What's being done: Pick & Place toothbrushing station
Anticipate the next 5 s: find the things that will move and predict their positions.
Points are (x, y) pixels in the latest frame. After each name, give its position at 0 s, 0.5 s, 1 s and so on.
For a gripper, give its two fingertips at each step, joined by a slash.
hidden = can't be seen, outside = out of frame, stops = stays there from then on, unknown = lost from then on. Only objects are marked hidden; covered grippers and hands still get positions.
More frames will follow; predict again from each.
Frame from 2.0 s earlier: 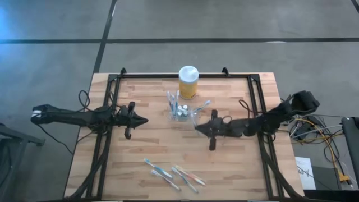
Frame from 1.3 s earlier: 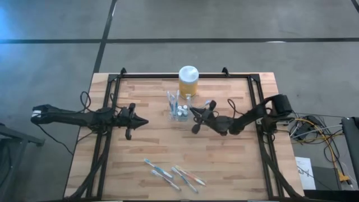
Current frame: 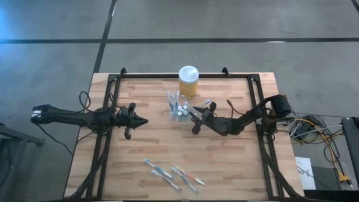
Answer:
robot's right gripper: (189, 112)/(193, 107) (193, 103)/(197, 97) (180, 88)/(181, 85) (177, 87)/(177, 87) (182, 96)/(182, 96) (185, 96)/(185, 95) (186, 104)/(188, 98) (183, 104)/(186, 98) (188, 108)/(190, 104) (191, 109)/(191, 109) (190, 111)/(190, 110)

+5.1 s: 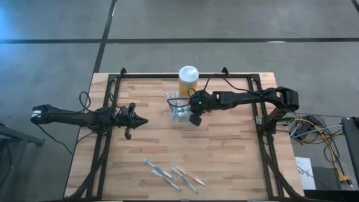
orange and white toothbrush: (190, 175) (190, 175) (190, 175) (190, 175) (190, 175) (190, 175) (190, 175) (190, 175) (190, 172) (187, 159) (192, 139)
robot's right gripper: (189, 110)/(190, 109) (193, 107)/(194, 103) (213, 124)/(212, 122) (218, 131)/(218, 131) (217, 145)/(217, 145) (207, 159)/(207, 158) (199, 180)/(200, 172) (196, 183)/(197, 174) (198, 172)/(199, 169) (192, 158)/(192, 158) (193, 141)/(193, 141)

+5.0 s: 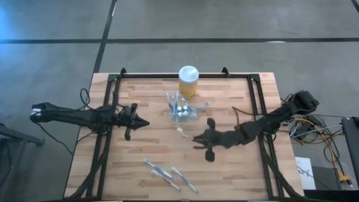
orange and white toothbrush: (192, 139) (194, 131) (193, 132) (189, 132) (190, 132) (183, 130) (169, 118) (162, 107) (165, 107) (168, 106) (169, 109)
robot's left gripper: (151, 124)/(151, 124) (167, 122)/(167, 127) (181, 122)/(181, 129) (189, 126)/(188, 133) (188, 132)/(188, 133) (187, 132)/(187, 133) (167, 114)/(167, 115) (163, 104)/(163, 105) (168, 104)/(168, 105) (171, 107)/(172, 108) (172, 107)/(173, 110)
robot's right gripper: (193, 141)/(193, 141) (194, 134)/(194, 133) (192, 133)/(192, 133) (187, 133)/(188, 132) (187, 133)/(187, 132) (187, 135)/(188, 128) (188, 135)/(190, 127) (189, 140)/(190, 133) (190, 145)/(190, 141) (190, 145)/(190, 144) (190, 145)/(190, 145)

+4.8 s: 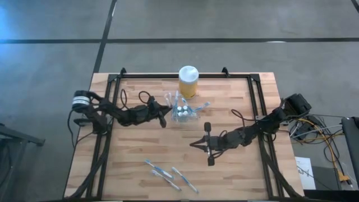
orange and white toothbrush: (169, 106) (169, 112) (168, 115) stops
robot's left gripper: (172, 108)/(173, 108) (169, 106)/(171, 111) (154, 106)/(155, 113) (140, 110)/(140, 114) (141, 120)/(141, 120) (140, 117)/(140, 117) (140, 117)/(140, 117) (141, 118)/(141, 118) (141, 120)/(141, 120) stops
robot's right gripper: (190, 145)/(190, 144) (190, 145)/(190, 145) (190, 145)/(190, 145) (190, 145)/(190, 145) (198, 138)/(198, 138) (223, 123)/(223, 123) (226, 123)/(226, 123) (226, 125)/(226, 124) (225, 125)/(225, 125) (223, 126)/(223, 126) (214, 122)/(214, 122)

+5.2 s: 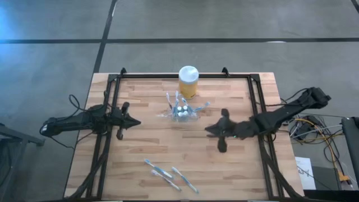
blue and white toothbrush: (185, 180) (185, 180) (185, 180) (185, 180) (185, 180) (185, 180) (185, 179) (183, 174) (188, 159) (209, 136) (222, 126)
robot's left gripper: (140, 123)/(140, 124) (140, 120)/(140, 121) (140, 120)/(140, 120) (140, 120)/(140, 121) (141, 121)/(141, 121) (141, 122)/(141, 122) (141, 121)/(141, 122) (141, 121)/(141, 122) (141, 121)/(141, 121) (142, 119)/(142, 119) (142, 116)/(142, 116)
robot's right gripper: (206, 129)/(206, 129) (193, 153)/(193, 153) (186, 177)/(187, 175) (180, 180)/(184, 173) (181, 179)/(185, 172) (181, 181)/(186, 173) (187, 176)/(188, 174) (183, 171)/(183, 170) (182, 156)/(182, 155) (203, 136)/(203, 136) (220, 127)/(220, 126)

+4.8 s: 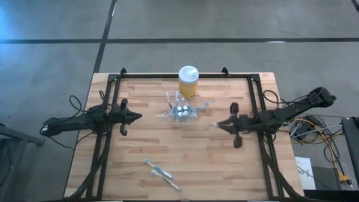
blue and white toothbrush: (219, 125) (226, 128) (231, 126) (229, 122) (217, 112) (201, 107) (194, 107) (190, 107) stops
robot's left gripper: (142, 116)/(142, 116) (142, 115)/(142, 116) (141, 111)/(141, 112) (141, 111)/(141, 111) (140, 108)/(140, 108) (140, 108)/(140, 108) (141, 108)/(141, 109) (141, 108)/(141, 109) (141, 108)/(141, 109) stops
robot's right gripper: (214, 126)/(214, 125) (224, 127)/(224, 126) (230, 125)/(230, 125) (231, 122)/(231, 122) (221, 111)/(221, 110) (203, 103)/(203, 103) (195, 104)/(195, 104) (191, 108)/(191, 108) (192, 109)/(192, 109) (192, 111)/(194, 107) (201, 121)/(201, 117)

